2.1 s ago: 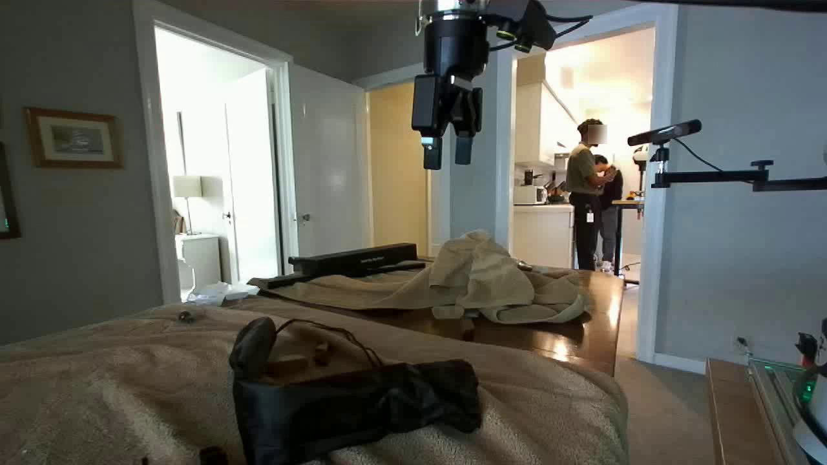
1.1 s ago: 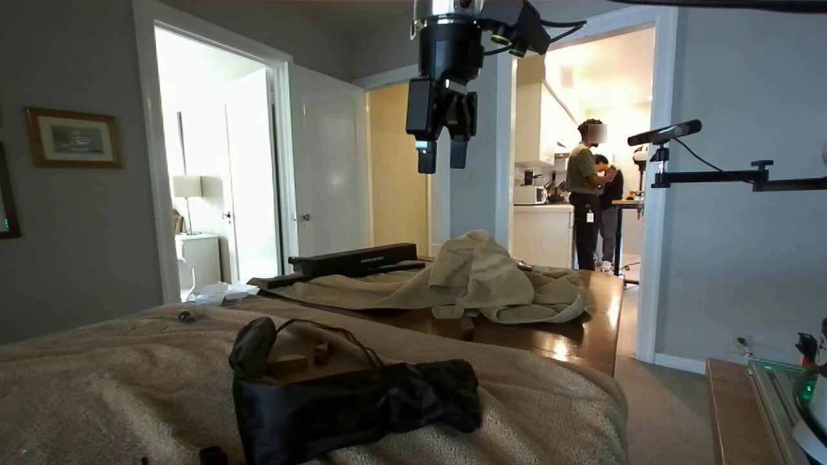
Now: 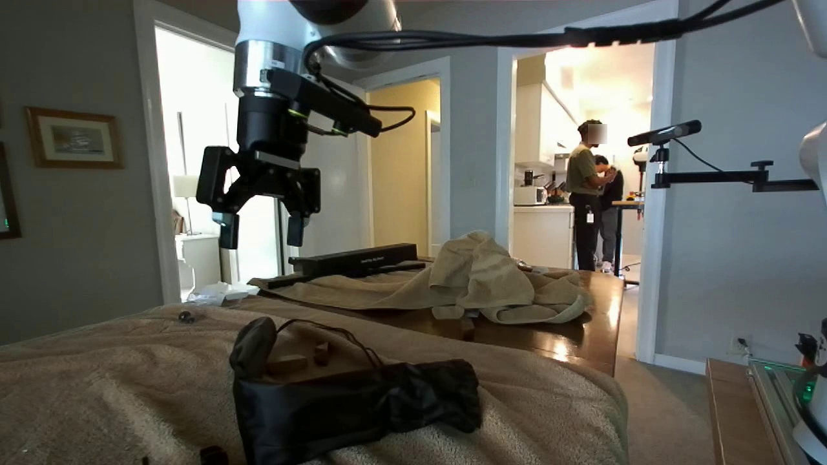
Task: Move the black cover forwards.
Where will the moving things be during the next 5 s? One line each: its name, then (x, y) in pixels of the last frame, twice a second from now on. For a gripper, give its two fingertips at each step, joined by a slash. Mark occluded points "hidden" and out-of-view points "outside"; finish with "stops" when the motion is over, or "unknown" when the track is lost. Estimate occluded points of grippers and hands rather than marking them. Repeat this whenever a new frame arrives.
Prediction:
black fabric cover: (339, 406) (339, 406) (339, 406) (339, 406) (339, 406) (338, 406) (334, 408) (338, 415) (355, 422) (378, 425) (398, 427)
gripper: (293, 245)/(233, 248) (299, 276)/(231, 275) (298, 286)/(228, 285) (316, 300)/(254, 301) (290, 320)/(228, 313) (288, 351)/(241, 348) (241, 339)/(225, 338) (244, 329)/(244, 329) (276, 327)/(276, 327) (324, 345)/(323, 345) (362, 400)/(361, 400)

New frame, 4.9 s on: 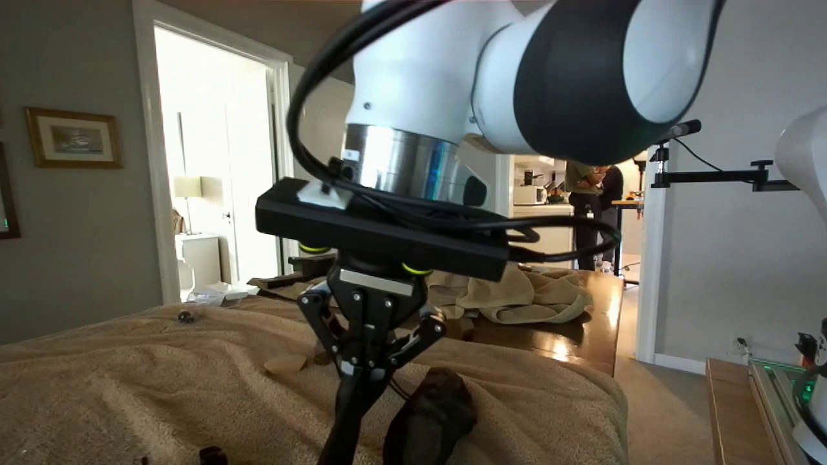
gripper: (355, 395)/(354, 394) (400, 419)/(400, 419) (416, 392)/(385, 379) (397, 350)/(324, 310) outside outside/(76, 414) outside/(69, 427) (382, 420)/(247, 347) (476, 374)/(353, 320) stops

